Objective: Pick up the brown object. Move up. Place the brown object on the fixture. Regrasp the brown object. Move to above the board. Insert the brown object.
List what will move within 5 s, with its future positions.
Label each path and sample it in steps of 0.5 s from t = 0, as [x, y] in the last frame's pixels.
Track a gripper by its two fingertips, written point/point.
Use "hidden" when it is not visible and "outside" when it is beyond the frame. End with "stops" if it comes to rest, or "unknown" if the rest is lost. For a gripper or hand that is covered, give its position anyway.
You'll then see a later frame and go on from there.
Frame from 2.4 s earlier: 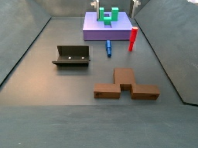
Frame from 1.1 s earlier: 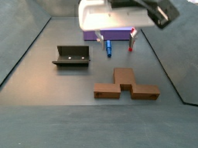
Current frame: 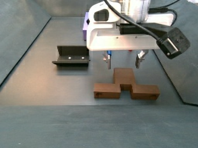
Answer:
brown T-shaped block: [126, 85] [126, 85] [126, 85] [126, 85] [126, 85] [126, 85] [125, 84] [125, 84] [124, 84] [126, 77] [127, 73]
gripper: [109, 66]/[135, 66] [107, 70]/[132, 70] [107, 71]/[132, 71] [108, 72]/[133, 72] [108, 74]/[133, 75] [111, 75]/[135, 75] [117, 74]/[128, 74] [117, 75]/[128, 75] [116, 73]/[127, 74] [116, 68]/[128, 69] [118, 62]/[129, 63]

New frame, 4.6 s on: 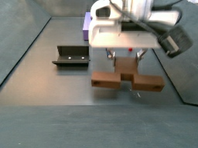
brown T-shaped block: [127, 75] [127, 73] [129, 74] [132, 76] [139, 78] [137, 78] [126, 76] [112, 66] [100, 51] [90, 40] [82, 34]
gripper: [118, 64]/[130, 65] [118, 62]/[130, 63] [119, 63]/[131, 64] [122, 65]/[134, 66] [126, 68]/[139, 68] [129, 67]/[141, 68] [120, 65]/[132, 66] [107, 51]/[120, 53] [96, 38]/[108, 39] [85, 24]/[97, 27] [77, 20]/[89, 21]

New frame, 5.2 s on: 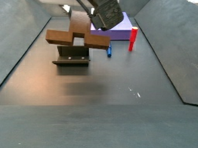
brown T-shaped block: [79, 32] [75, 33] [73, 37] [73, 44] [72, 48] [72, 51] stops
gripper: [75, 19]/[87, 20] [71, 21]/[82, 22] [70, 22]/[80, 23] [69, 31]/[79, 32] [68, 35]/[78, 36] [68, 38]/[78, 39] [62, 38]/[84, 39] [58, 24]/[82, 26] [48, 13]/[74, 13] [48, 14]/[74, 13] [49, 17]/[75, 16]

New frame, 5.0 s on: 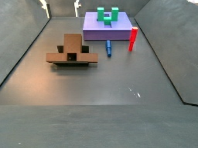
brown T-shaped block: [72, 51] [72, 51] [72, 51] [72, 51] [72, 51] [72, 51] [73, 51] [73, 51] [75, 49] [74, 45] [72, 31]
gripper: [49, 17]/[75, 16] [52, 18]/[77, 18] [58, 26]/[81, 25] [61, 31]/[83, 30] [63, 38]/[85, 37] [65, 43]/[86, 41] [65, 44]/[86, 43] [69, 44]/[82, 43] [70, 43]/[79, 42] [71, 42]/[80, 41] [71, 41]/[81, 40]

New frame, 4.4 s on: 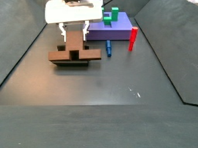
brown T-shaped block: [75, 48] [73, 34] [71, 19] [68, 1] hidden hidden hidden hidden hidden hidden hidden
gripper: [70, 42]/[80, 41] [71, 41]/[81, 41] [66, 18]/[78, 17] outside outside outside outside outside outside outside outside

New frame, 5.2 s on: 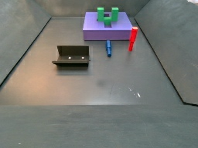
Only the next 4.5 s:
brown T-shaped block: hidden [110, 0] [110, 2] [109, 5] [107, 10] [108, 14] [107, 15] [107, 16] [107, 18] [108, 19]
gripper: outside outside outside outside outside [107, 1]/[107, 3] [106, 2]/[107, 4] [107, 1]/[108, 4] [107, 4]/[108, 7] [107, 8]/[108, 10]

